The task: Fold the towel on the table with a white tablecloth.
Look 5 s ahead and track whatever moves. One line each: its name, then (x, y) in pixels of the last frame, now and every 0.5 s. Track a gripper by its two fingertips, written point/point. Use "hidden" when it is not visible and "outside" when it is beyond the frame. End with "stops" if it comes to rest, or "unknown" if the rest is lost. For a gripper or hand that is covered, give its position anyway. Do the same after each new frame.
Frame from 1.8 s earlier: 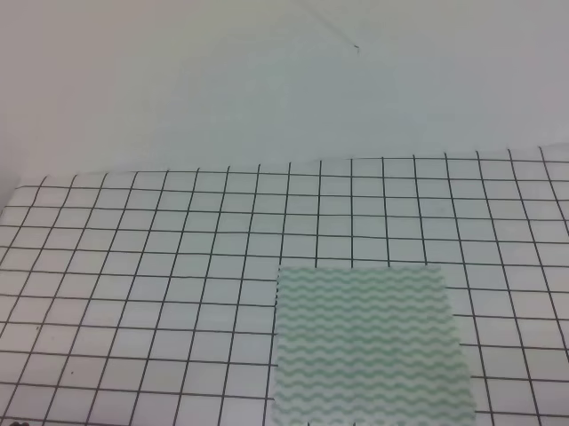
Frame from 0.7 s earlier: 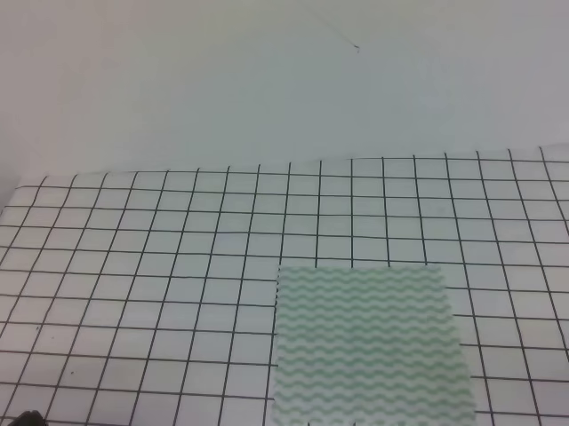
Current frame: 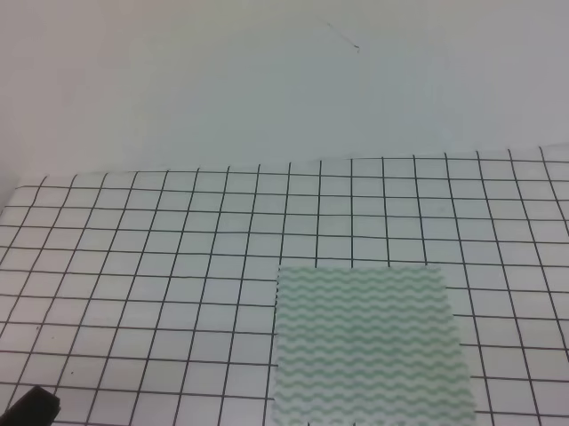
robot's left gripper: (50, 419)/(50, 419) (73, 416)/(73, 416) (107, 412)/(107, 413) (151, 368)/(164, 373) (184, 357)/(205, 361) (195, 355)/(214, 359) (195, 354)/(215, 359) (196, 355)/(215, 360) stops
robot's right gripper: outside outside outside outside (527, 384)/(556, 360) (472, 364)/(498, 353) (454, 393)/(490, 391) (454, 408)/(494, 408) (444, 411)/(486, 412) (425, 388)/(462, 388) (443, 401)/(479, 391)

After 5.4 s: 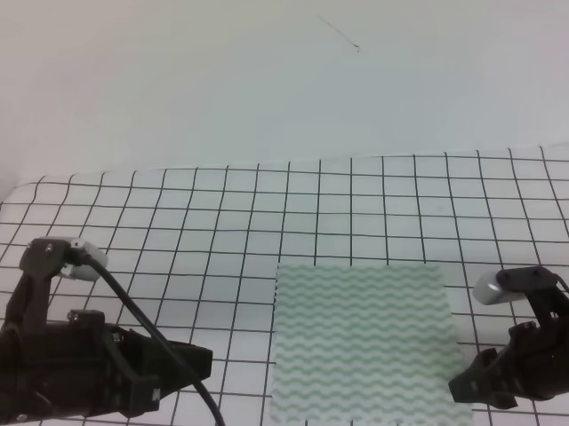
robot's left gripper: (195, 358)/(214, 364) (195, 359)/(214, 364) (201, 354)/(218, 360) (258, 342)/(259, 342) (285, 334)/(285, 334) (299, 346)/(299, 346) (299, 354)/(299, 354) (299, 367)/(299, 367) (298, 392)/(298, 392) stops
robot's right gripper: (447, 398)/(484, 388) (428, 397)/(462, 391) (416, 391)/(445, 383) (436, 376)/(441, 373) outside outside (529, 293)/(531, 293) (472, 354)/(472, 354) (450, 378)/(490, 384) (429, 381)/(492, 394) (426, 404)/(488, 420)

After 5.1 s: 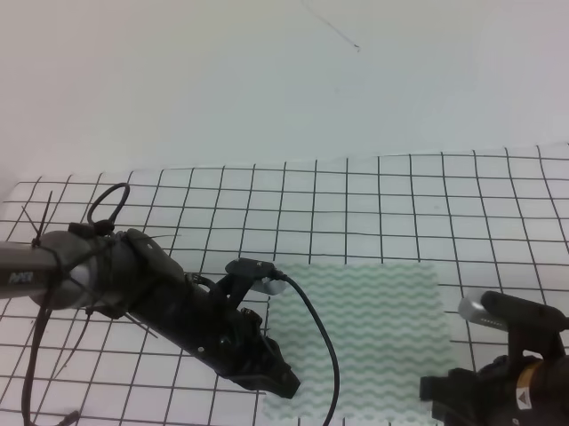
robot's right gripper: (424, 405)/(485, 421) (415, 403)/(474, 419) (400, 375)/(454, 391) (392, 344)/(440, 348) (436, 400)/(490, 397) (423, 405)/(476, 406) (414, 382)/(460, 385) (411, 369)/(450, 371) (427, 380)/(467, 377) (434, 401)/(474, 398) (428, 395)/(461, 394)

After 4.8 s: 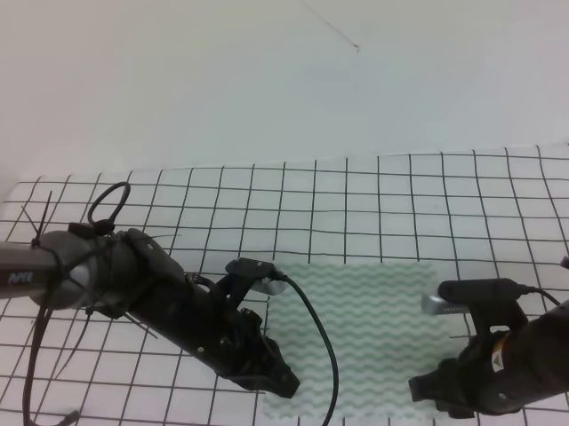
green wavy-striped towel: (358, 341) (357, 340) (353, 336) (364, 311) stops
robot's left gripper: (295, 398)/(295, 398) (295, 397)/(295, 397) (291, 348)/(291, 349) (280, 309)/(280, 309) (278, 314)/(278, 314) (270, 315)/(270, 315) stops
robot's right gripper: (429, 401)/(468, 398) (435, 387)/(445, 387) (434, 357)/(434, 357) (459, 306)/(459, 306) (437, 286)/(453, 285) (416, 258)/(453, 234) (408, 278)/(417, 239) (401, 300)/(401, 260) (396, 298)/(396, 280) (400, 281)/(400, 273) (404, 305)/(402, 276)

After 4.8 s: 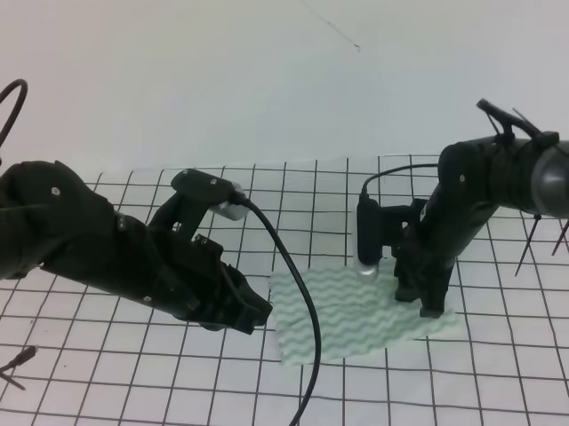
green wavy-striped towel: (363, 311) (363, 310) (366, 298) stops
robot's left gripper: (270, 312)/(270, 312) (270, 312)/(270, 312) (271, 313)/(271, 313) (271, 313)/(271, 313) (279, 309)/(279, 309) (290, 294)/(301, 296) (287, 298)/(324, 300) (311, 302)/(341, 300) (323, 261)/(339, 263) (310, 262)/(325, 267) (321, 278)/(330, 281)
robot's right gripper: (403, 298)/(401, 269) (406, 293)/(406, 286) (412, 267)/(412, 267) (415, 279)/(414, 261) (393, 277)/(399, 235) (365, 271)/(368, 257) (372, 284)/(374, 271) stops

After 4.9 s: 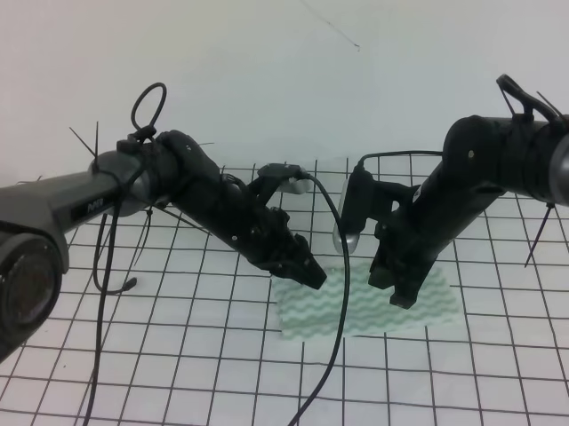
green wavy-striped towel: (365, 300) (353, 294) stops
robot's left gripper: (320, 278)/(331, 282) (317, 269)/(317, 269) (306, 268)/(316, 273) (301, 240)/(328, 251) (306, 220)/(315, 224) (308, 211)/(310, 212) (287, 176)/(287, 176) (241, 125)/(241, 125) (214, 98)/(214, 98) (209, 92)/(209, 92) (208, 93)/(208, 93)
robot's right gripper: (374, 284)/(376, 271) (374, 285)/(376, 272) (377, 286)/(384, 265) (404, 265)/(443, 245) (403, 280)/(439, 270) (409, 271)/(421, 268) (413, 256)/(414, 255) (401, 261)/(431, 250) (407, 291)/(447, 282) (415, 296)/(434, 292) (429, 262)/(433, 261)

